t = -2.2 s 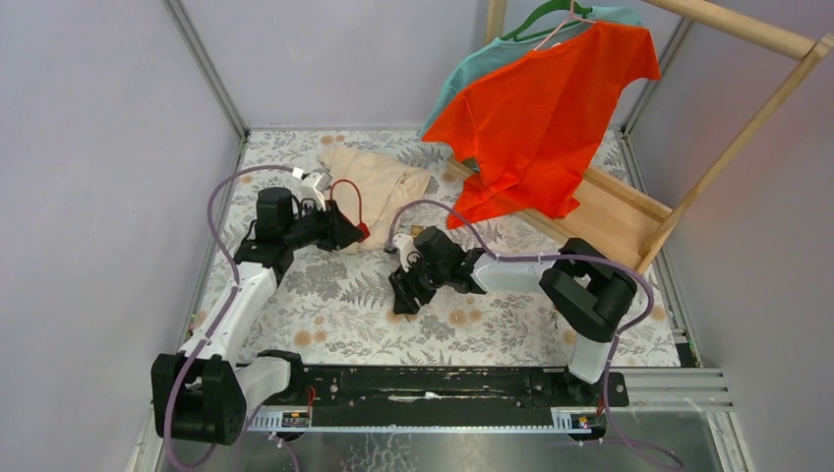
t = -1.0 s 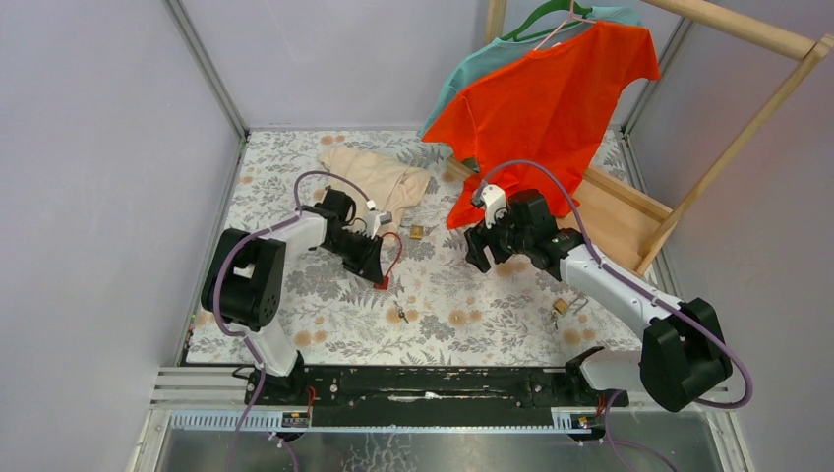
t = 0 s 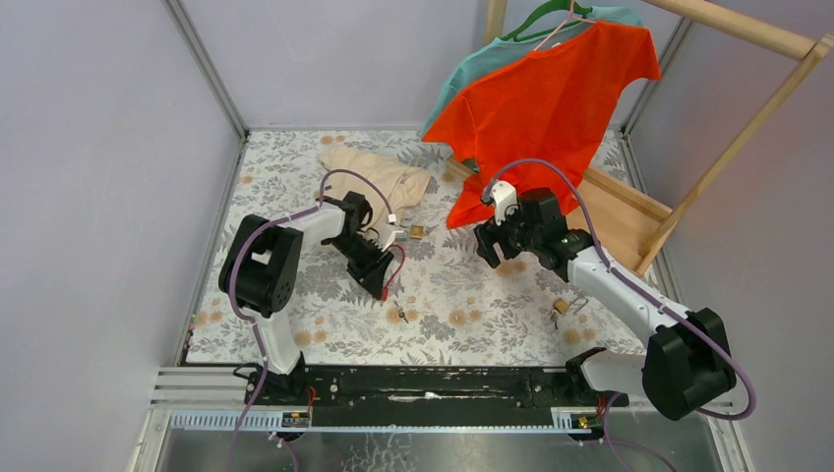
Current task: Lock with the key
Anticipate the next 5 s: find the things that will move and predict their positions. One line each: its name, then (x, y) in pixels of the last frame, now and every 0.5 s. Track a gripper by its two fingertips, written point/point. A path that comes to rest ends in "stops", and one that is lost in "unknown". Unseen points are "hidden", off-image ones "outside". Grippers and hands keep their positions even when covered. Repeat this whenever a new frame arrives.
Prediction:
long-shackle brass padlock: (568, 304) (568, 304) hidden hidden hidden hidden hidden hidden hidden (500, 299) (493, 302)
silver keys on ring: (555, 319) (555, 319) (555, 319) (547, 318) (538, 317) (528, 315) (518, 314) (508, 312) (498, 310) (489, 307) (477, 298)
left gripper: (378, 299)/(386, 292) (367, 293)/(384, 258) (362, 286)/(381, 249) (361, 284)/(380, 247) (362, 284)/(380, 246) (362, 283)/(380, 246) (362, 283)/(380, 245) (363, 282)/(380, 244) (363, 282)/(380, 243) (364, 282)/(381, 243) (371, 283)/(388, 250)
right gripper: (477, 250)/(494, 267) (498, 256)/(527, 287) (530, 294)/(563, 320) (533, 301)/(564, 324) (527, 299)/(555, 320) (522, 298)/(547, 316) (517, 296)/(538, 312) (512, 294)/(529, 308) (506, 292)/(521, 305) (502, 292)/(513, 302) (499, 296)/(510, 306)

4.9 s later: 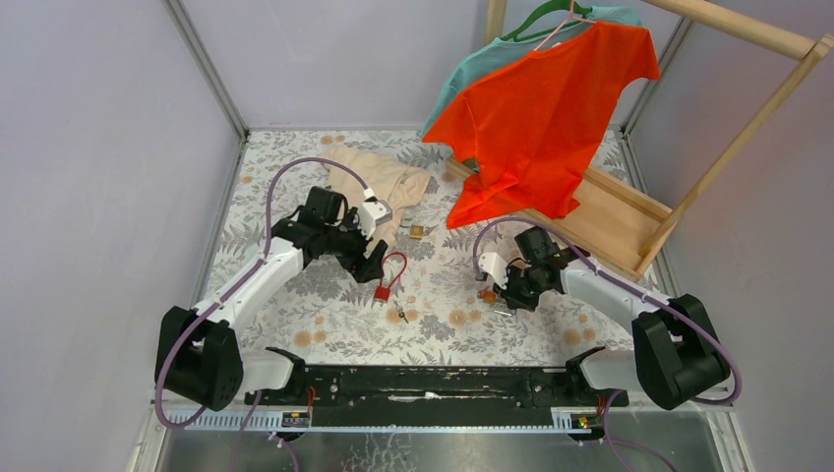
long-shackle brass padlock: (495, 301) (481, 305) (481, 305) (478, 306) (481, 304) (483, 301) (478, 298) (460, 291) (457, 290) stops
silver keys on ring: (480, 297) (465, 307) (469, 317) (469, 316) (468, 310) (467, 304) (460, 298) (440, 286) (437, 286) hidden hidden
left gripper: (369, 282)/(386, 244) (388, 293)/(400, 286) (399, 309)/(411, 305) (392, 317)/(404, 313) (391, 316)/(403, 312) (390, 315)/(402, 311) (400, 311)/(409, 304) (427, 305)/(429, 286) (444, 300)/(445, 287) (450, 293)/(452, 287) (448, 290)/(449, 285)
right gripper: (500, 297)/(512, 308) (488, 294)/(497, 298) (486, 303)/(494, 310) (476, 301)/(488, 314) (481, 300)/(491, 312) (486, 299)/(495, 310) (483, 295)/(491, 305) (470, 287)/(476, 293) (465, 287)/(470, 292) stops

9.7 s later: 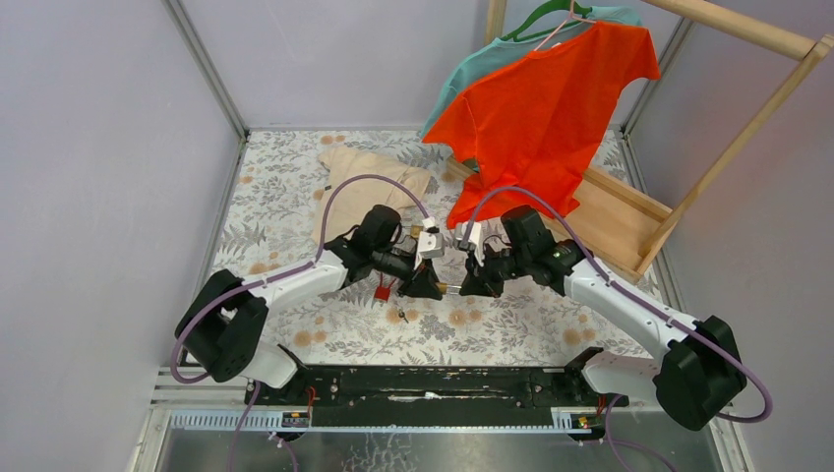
long-shackle brass padlock: (450, 288) (447, 278) (446, 272) (447, 272) (454, 270) (470, 259) (485, 251) hidden (483, 262) (488, 266) (490, 267)
silver keys on ring: hidden (427, 270) hidden hidden hidden hidden hidden hidden (493, 303) stops
left gripper: (442, 299)/(440, 284) (438, 292)/(439, 269) (434, 278)/(435, 265) (433, 272)/(434, 268) (423, 266)/(425, 262) (427, 286)/(431, 282) (461, 305)/(466, 300) (489, 309)/(496, 302) (468, 288)/(471, 274) (416, 271)/(431, 248) (401, 258)/(425, 228)
right gripper: (459, 289)/(461, 296) (460, 278)/(460, 285) (460, 272)/(460, 279) (460, 272)/(460, 279) (466, 271)/(467, 277) (480, 261)/(481, 267) (496, 254)/(500, 262) (499, 251)/(506, 259) (495, 260)/(499, 268) (493, 266)/(503, 271) (495, 259)/(512, 263)

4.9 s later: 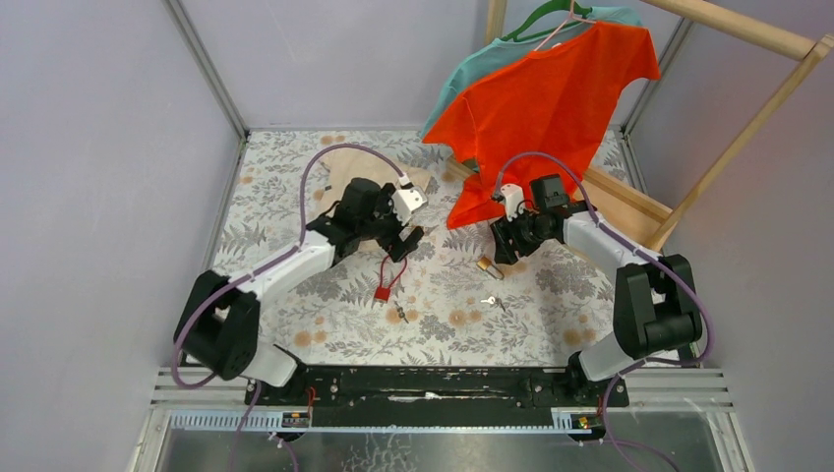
small brass padlock: hidden hidden hidden hidden (421, 235) (421, 237) (426, 235) (439, 249) (446, 263) stops
left gripper: (397, 261)/(422, 231) (412, 251)/(432, 222) (419, 248)/(437, 217) (415, 248)/(432, 219) (411, 248)/(425, 224) (410, 248)/(420, 232) (414, 244)/(420, 238) (425, 257)/(428, 251) (431, 268)/(435, 261) (432, 270)/(435, 261) (435, 275)/(438, 259)
right gripper: (495, 259)/(512, 263) (495, 259)/(513, 263) (495, 259)/(513, 263) (495, 259)/(513, 263) (495, 258)/(514, 263) (494, 254)/(514, 262) (488, 245)/(496, 264) (468, 241)/(464, 267) (449, 252)/(448, 271) (448, 264)/(447, 274) (450, 263)/(448, 274)

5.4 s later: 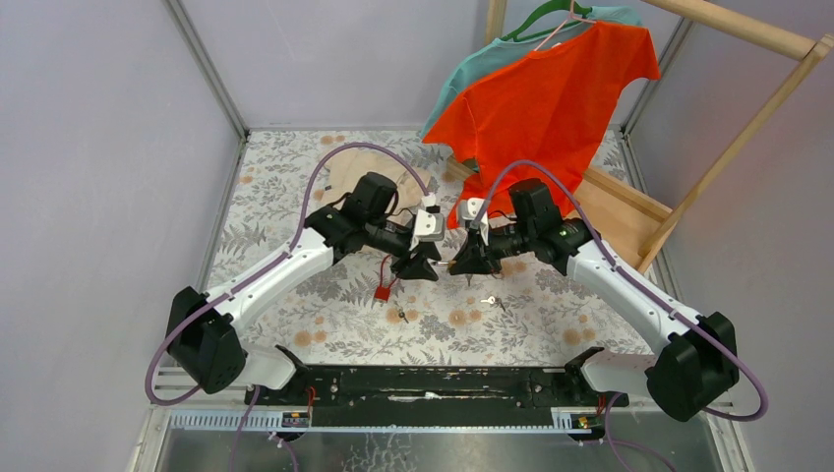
left gripper: (438, 279)/(440, 258) (438, 272)/(441, 263) (442, 275)/(443, 266) (443, 277)/(445, 268) (445, 281)/(448, 272) (448, 282)/(451, 273) (448, 279)/(451, 269) (445, 279)/(447, 265) (448, 275)/(451, 263) (448, 267)/(451, 261) (448, 266)/(451, 259)

